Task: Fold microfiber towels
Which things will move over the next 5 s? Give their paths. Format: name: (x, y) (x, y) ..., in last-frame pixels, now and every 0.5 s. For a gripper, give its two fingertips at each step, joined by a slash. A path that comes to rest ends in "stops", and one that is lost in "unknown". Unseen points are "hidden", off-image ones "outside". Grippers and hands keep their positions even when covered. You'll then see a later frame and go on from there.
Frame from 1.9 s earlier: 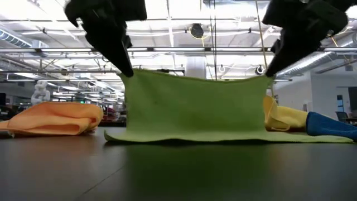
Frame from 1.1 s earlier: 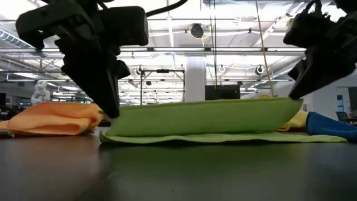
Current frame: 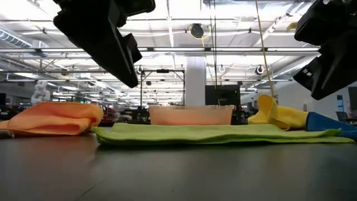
green microfiber towel: (215, 134) (215, 134) (215, 134) (215, 134) (215, 134) (220, 129) (225, 124) (227, 121) stops
left gripper: (132, 88)/(138, 84) (160, 86)/(165, 82) (186, 83)/(191, 77) (199, 92)/(203, 86) (211, 95)/(215, 89) (222, 78)/(221, 81) (232, 74)/(227, 86) (245, 79)/(237, 91) (250, 82)/(239, 92) (249, 83)/(239, 93) (247, 88)/(244, 92)
right gripper: (318, 100)/(312, 95) (280, 98)/(277, 94) (267, 111)/(263, 109) (267, 122)/(263, 120) (267, 129)/(263, 127) (255, 110)/(252, 108) (245, 92)/(243, 89) (245, 88)/(243, 85) (247, 86)/(244, 83) stops

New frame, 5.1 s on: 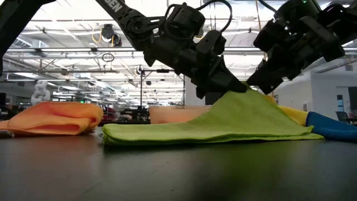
green microfiber towel: (228, 122) (220, 113) (218, 101) (221, 87) (223, 73) (250, 55) (245, 82) (220, 115) (217, 113) (214, 111) (222, 112)
left gripper: (247, 89)/(245, 92) (238, 73)/(237, 75) outside outside outside outside outside (175, 82)/(176, 80) (177, 85)/(178, 82) (175, 87)/(177, 84) (180, 96)/(182, 93)
right gripper: (248, 85)/(247, 82) (264, 96)/(261, 92) (274, 81)/(272, 78) (281, 50)/(280, 47) (287, 18)/(288, 15) outside outside (232, 79)/(230, 77) (231, 86)/(229, 83) (235, 86)/(233, 84) (254, 91)/(251, 87)

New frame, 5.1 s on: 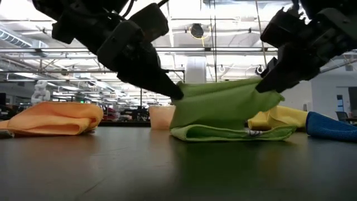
green microfiber towel: (224, 112) (243, 116) (254, 127) (254, 127) (254, 128) (248, 124) (251, 105) (245, 109) (230, 108) (209, 104) (189, 100)
left gripper: (181, 99)/(183, 95) (181, 97)/(183, 93) (190, 85)/(194, 74) (199, 112)/(188, 118) (206, 119)/(184, 129) (200, 108)/(183, 120) (201, 90)/(191, 103) (196, 98)/(191, 103) (190, 98)/(186, 100) (181, 92)/(178, 95) (172, 87)/(170, 89)
right gripper: (259, 92)/(255, 88) (287, 113)/(282, 107) (268, 89)/(264, 84) (269, 116)/(261, 111) (266, 121)/(256, 115) (254, 108)/(249, 104) (245, 69)/(245, 67) (243, 76)/(241, 74) (233, 81)/(232, 78) (219, 84)/(218, 82) (205, 87)/(204, 85)

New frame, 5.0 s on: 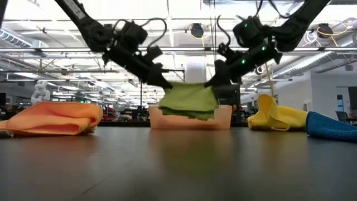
green microfiber towel: (189, 100) (205, 112) (206, 101) (206, 66) (207, 70) (207, 71) (200, 84) (191, 100) (194, 101) (192, 102) (193, 111)
left gripper: (172, 87)/(170, 89) (167, 100)/(165, 101) (174, 84)/(172, 85) (185, 37)/(181, 44) (191, 33)/(189, 44) (184, 54)/(178, 62) (177, 63)/(175, 65) (170, 80)/(168, 82) (173, 95)/(171, 97) (172, 95)/(170, 97) (173, 102)/(171, 103)
right gripper: (205, 87)/(204, 85) (224, 99)/(222, 97) (215, 84)/(213, 82) (215, 43)/(214, 41) (216, 45)/(214, 43) (216, 45)/(214, 43) (213, 61)/(211, 59) (206, 83)/(205, 81) (215, 92)/(213, 89) (208, 95)/(206, 93) (205, 100)/(204, 98)

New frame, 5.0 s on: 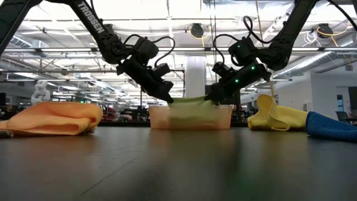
green microfiber towel: (193, 111) (201, 116) stops
blue microfiber towel: (331, 127) (331, 127) (331, 127) (331, 127) (331, 127) (331, 127) (329, 127) (284, 106) (264, 87) (261, 94) (259, 94)
left gripper: (173, 102)/(171, 103) (168, 106)/(164, 106) (170, 73)/(165, 75) (183, 34)/(180, 41) (175, 2)/(174, 12) (181, 16)/(179, 27) (189, 37)/(186, 47) (192, 44)/(187, 54) (192, 41)/(189, 50) (201, 42)/(199, 53) (219, 25)/(212, 40)
right gripper: (205, 100)/(204, 98) (215, 107)/(212, 106) (212, 85)/(210, 84) (212, 45)/(210, 38) (250, 64)/(247, 63) (307, 106)/(302, 104) (319, 118)/(315, 116) (266, 55)/(262, 51) (249, 6)/(247, 3) stops

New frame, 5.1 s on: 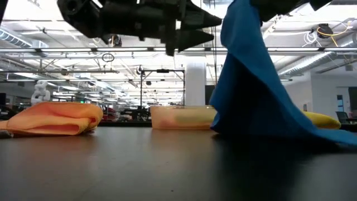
blue microfiber towel: (258, 94) (258, 97) (257, 95) (257, 94) (257, 93) (257, 93) (254, 97) (219, 85) (141, 88) (118, 86) (102, 104)
left gripper: (222, 21)/(215, 37) (226, 28)/(223, 45) (224, 21)/(222, 27) (219, 0)/(217, 1) (225, 0)/(222, 6) (221, 5)/(219, 9) (223, 36)/(220, 40) (192, 35)/(189, 37) (136, 27)/(134, 30) (120, 13)/(124, 10) (64, 83)/(68, 79)
right gripper: (247, 4)/(245, 2) (246, 13)/(245, 10) (244, 14)/(243, 11) (244, 14)/(243, 11) (244, 15)/(243, 11) (240, 20)/(239, 16) (234, 25)/(233, 22) (231, 26)/(229, 22) (229, 27)/(226, 22) (222, 37)/(219, 34) (196, 70)/(194, 66)

